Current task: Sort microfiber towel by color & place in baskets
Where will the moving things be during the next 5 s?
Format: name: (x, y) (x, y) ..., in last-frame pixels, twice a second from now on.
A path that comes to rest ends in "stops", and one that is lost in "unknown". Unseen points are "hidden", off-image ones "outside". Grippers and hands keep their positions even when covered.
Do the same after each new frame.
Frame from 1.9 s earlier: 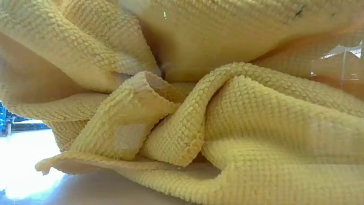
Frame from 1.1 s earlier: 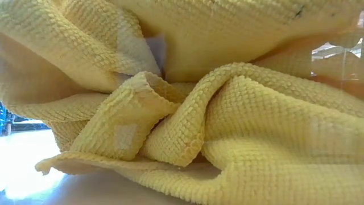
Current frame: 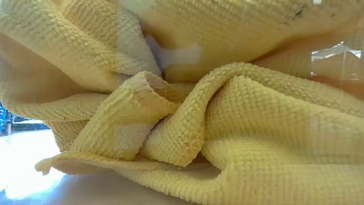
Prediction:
crumpled yellow towel: (191, 97) (191, 97) (192, 106) (196, 104) (196, 102) (196, 104) (195, 110) (196, 105) stops
orange-yellow towel: hidden hidden (307, 20) (307, 13) (294, 8) (300, 13) (299, 24) (291, 13) stops

